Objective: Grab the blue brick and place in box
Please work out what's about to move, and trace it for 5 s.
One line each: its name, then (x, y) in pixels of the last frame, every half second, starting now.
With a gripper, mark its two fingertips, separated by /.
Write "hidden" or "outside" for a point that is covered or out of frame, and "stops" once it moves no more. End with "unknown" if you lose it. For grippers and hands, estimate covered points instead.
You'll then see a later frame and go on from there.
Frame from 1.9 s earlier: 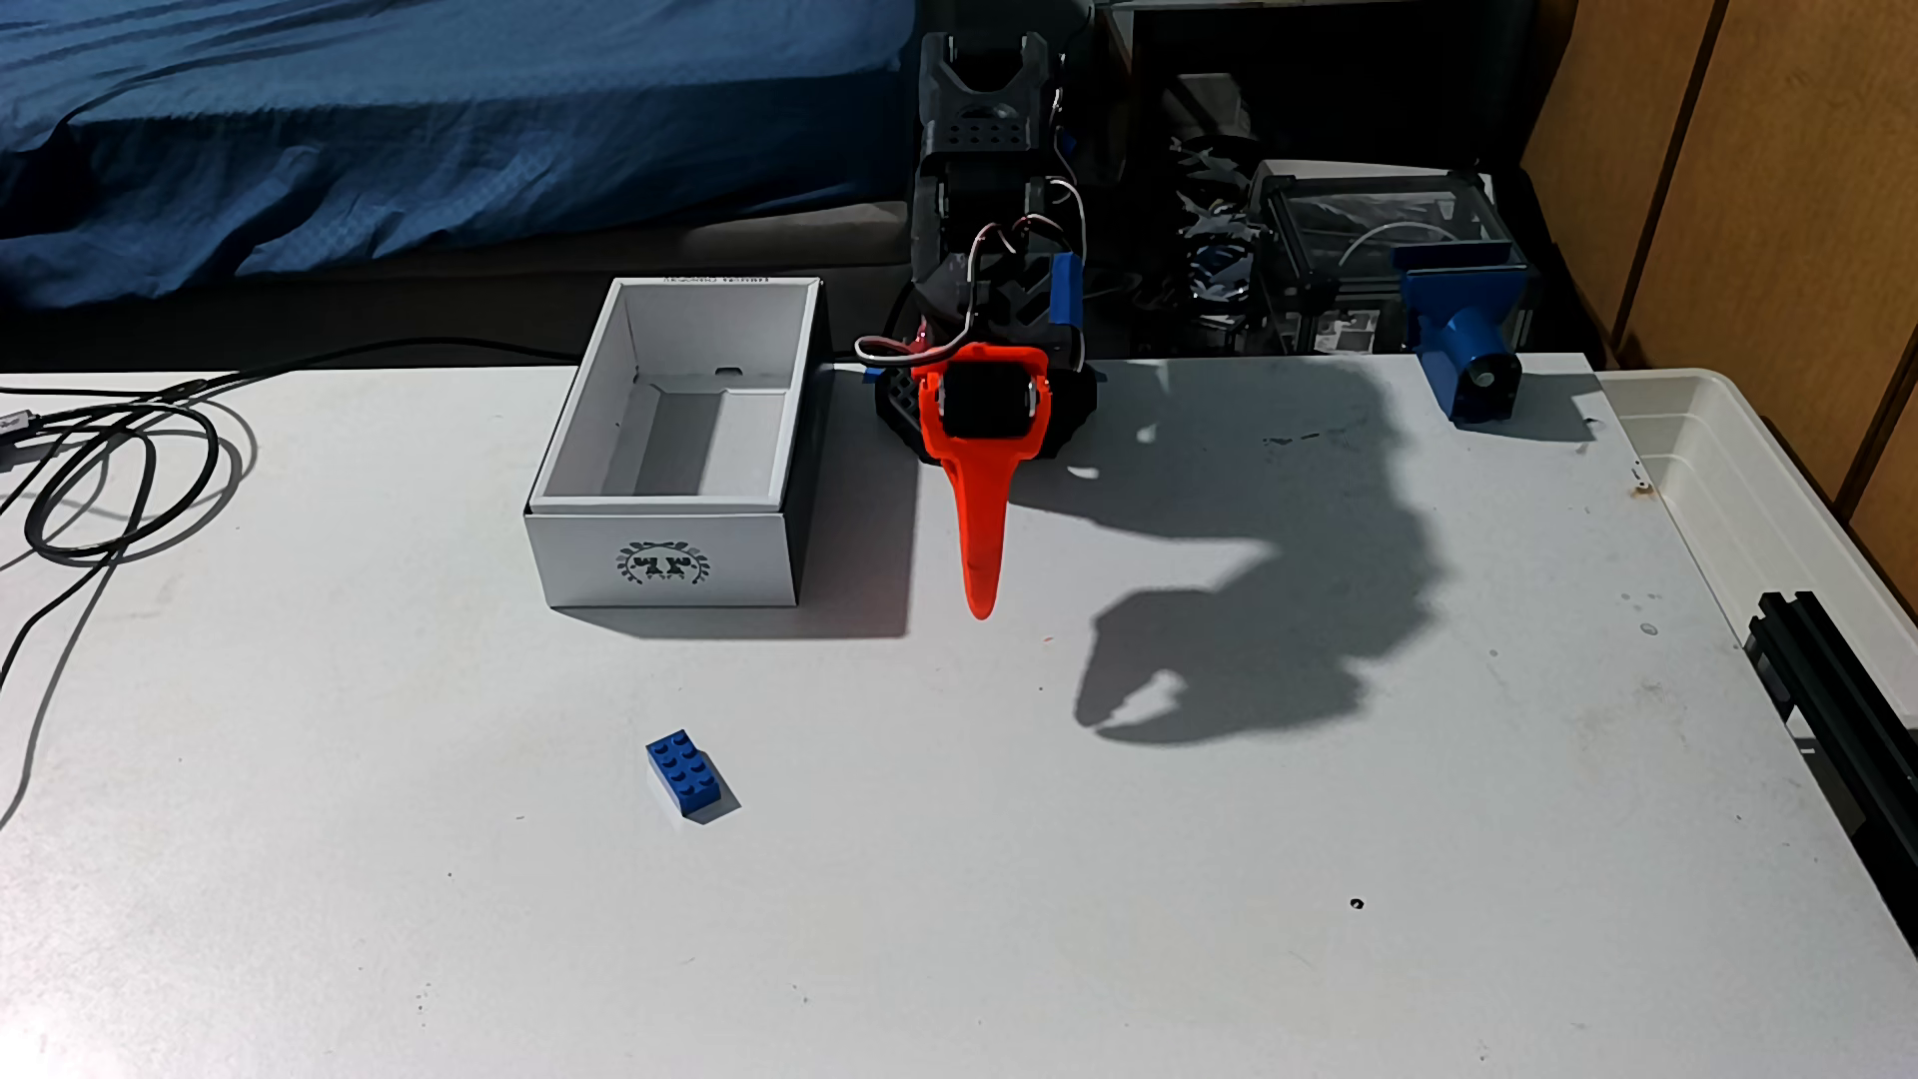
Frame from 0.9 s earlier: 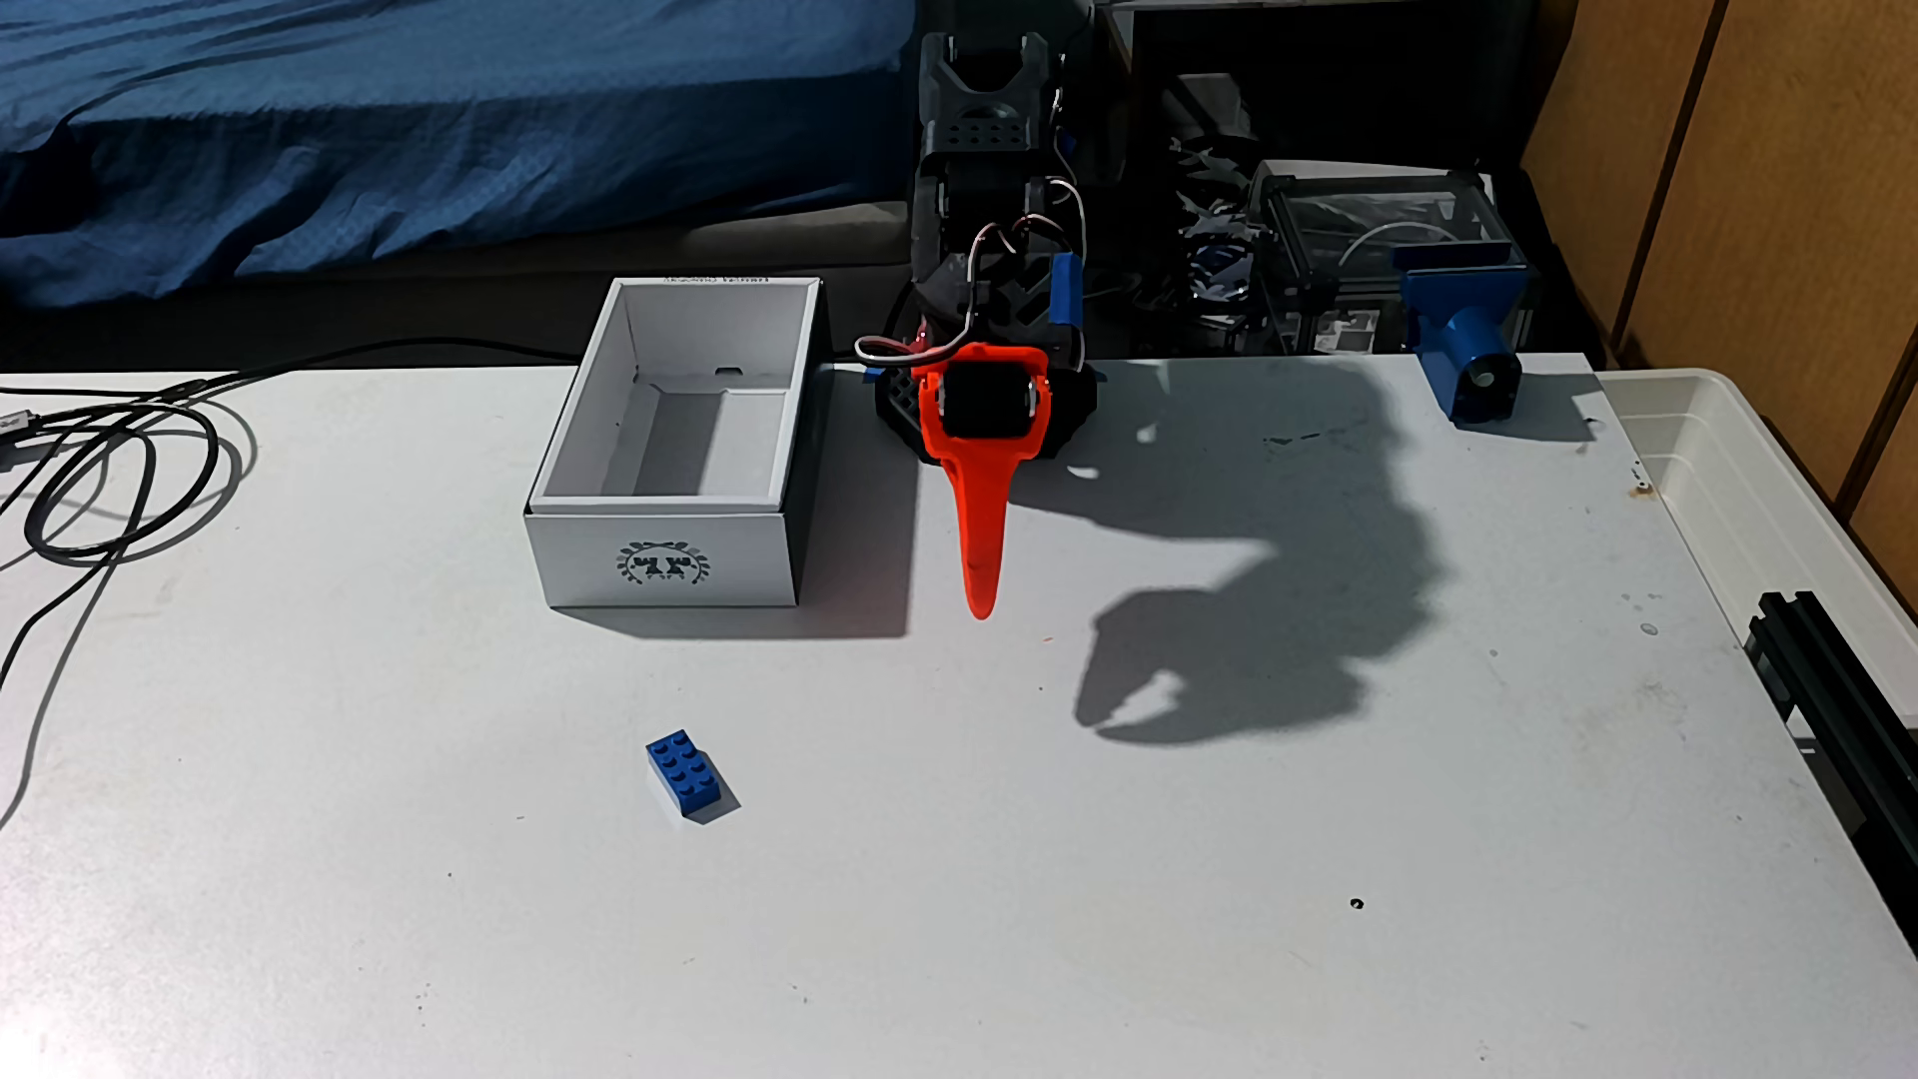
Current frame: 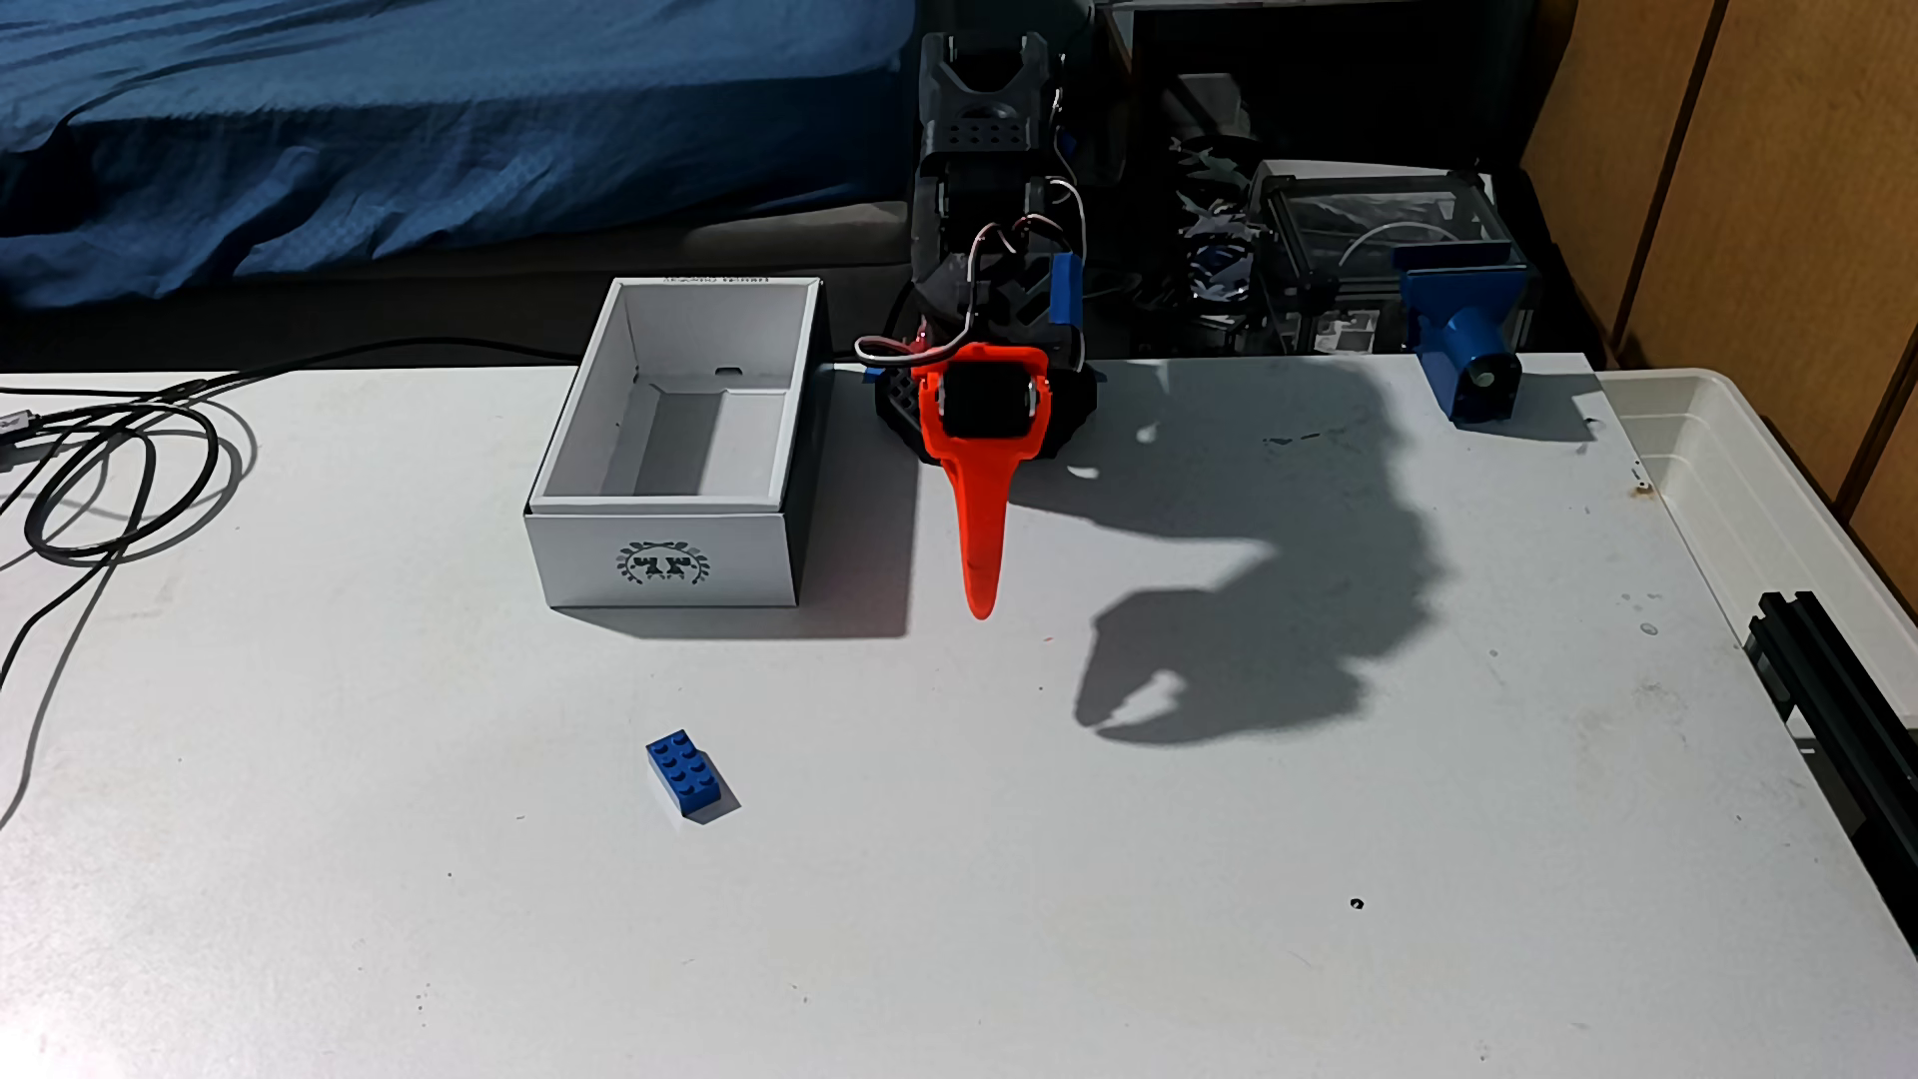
gripper: (984, 624)/(984, 624) (984, 624)/(984, 624) (984, 624)/(984, 624) (984, 624)/(984, 624) (984, 624)/(984, 624) (954, 623)/(954, 623) (720, 410)/(720, 409) (601, 407)/(600, 407) (629, 515)/(628, 515) (725, 579)/(724, 580) (711, 643)/(711, 643)

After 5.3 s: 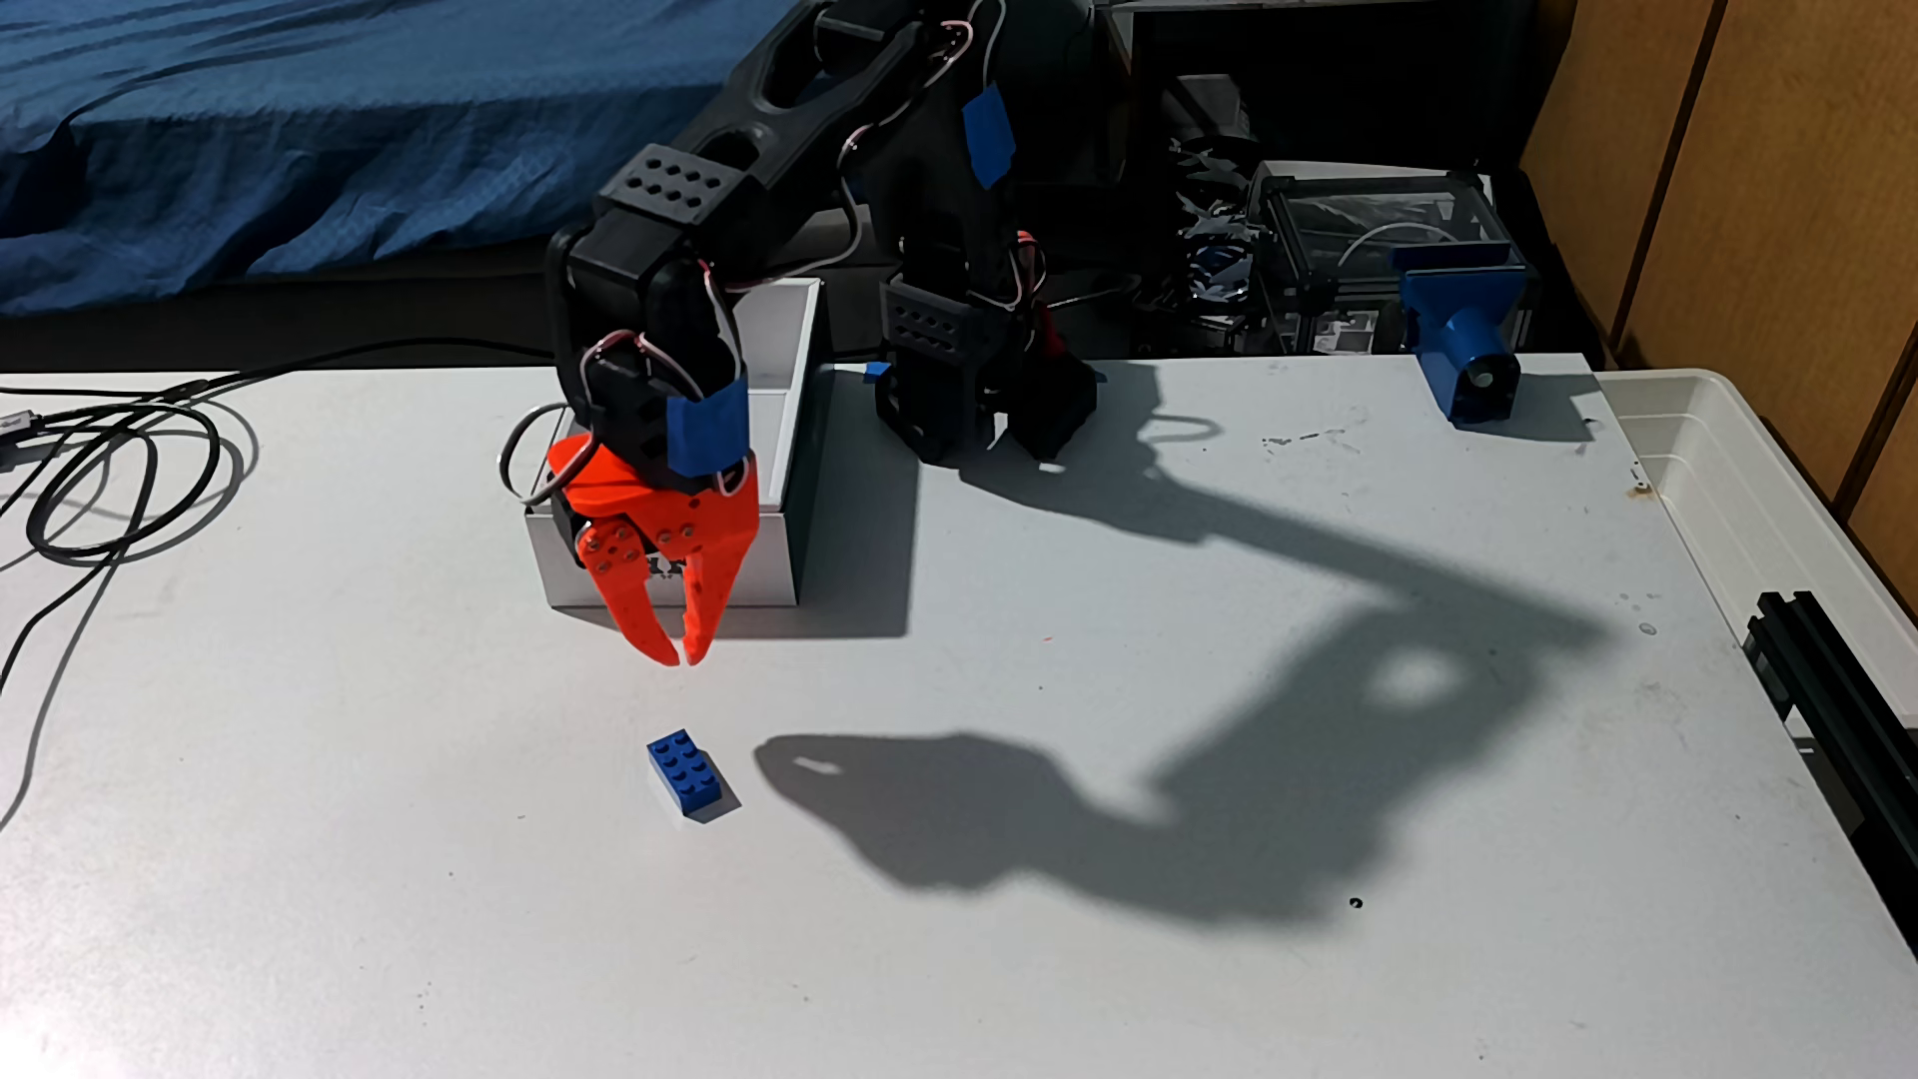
gripper: (683, 670)/(683, 670) (708, 699)/(708, 699) (733, 732)/(733, 732) (638, 702)/(638, 702) (634, 708)/(601, 716) (690, 744)/(619, 767) (695, 746)/(592, 780) (720, 756)/(619, 793) (737, 760)/(639, 801) (738, 760)/(645, 802) (731, 767)/(711, 776)

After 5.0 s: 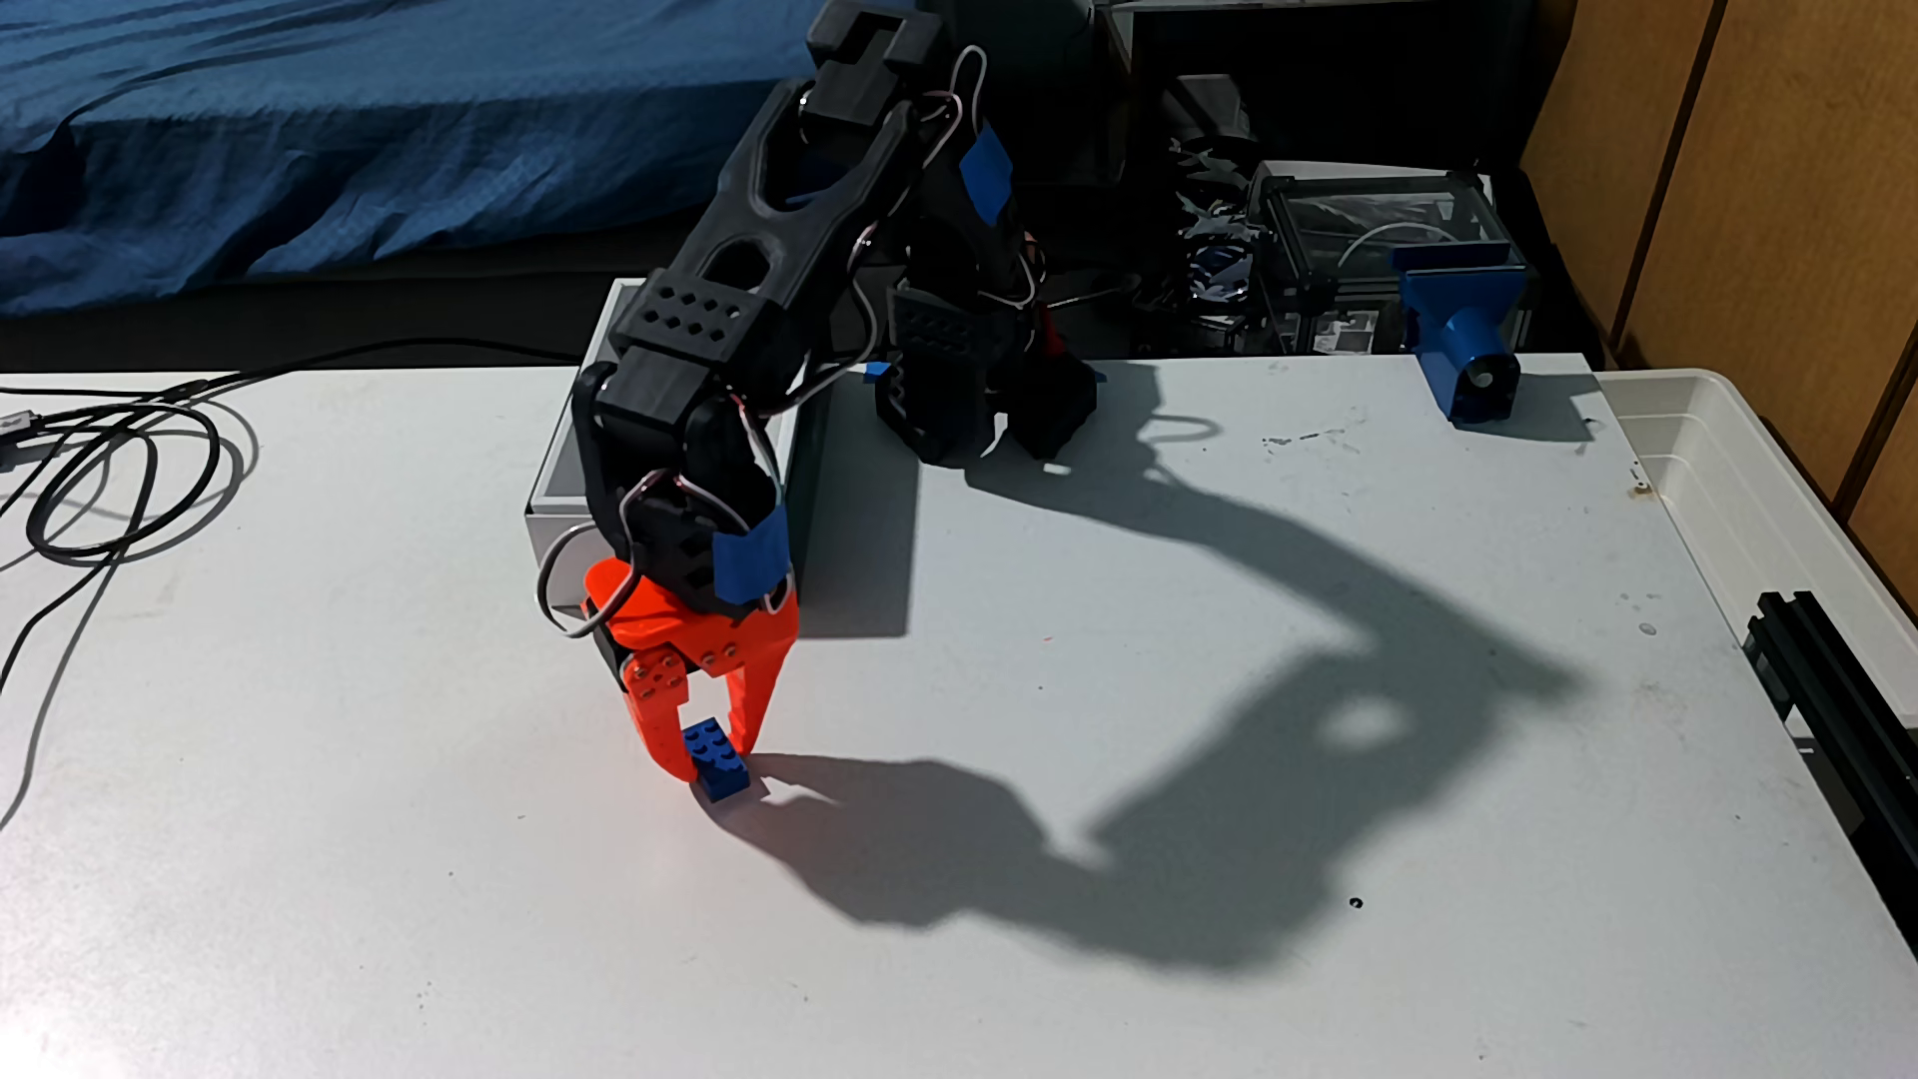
blue toy brick: (713, 761) (654, 679) (491, 498) (534, 399) (633, 384) (686, 438) (698, 501) stops
gripper: (731, 767)/(711, 776) (688, 690)/(670, 699) (514, 504)/(495, 510) (558, 389)/(540, 394) (635, 396)/(619, 401) (688, 421)/(663, 433) (637, 340)/(635, 341) (682, 412)/(682, 412) (846, 457)/(846, 456) (1017, 533)/(1017, 533) (990, 596)/(990, 596)

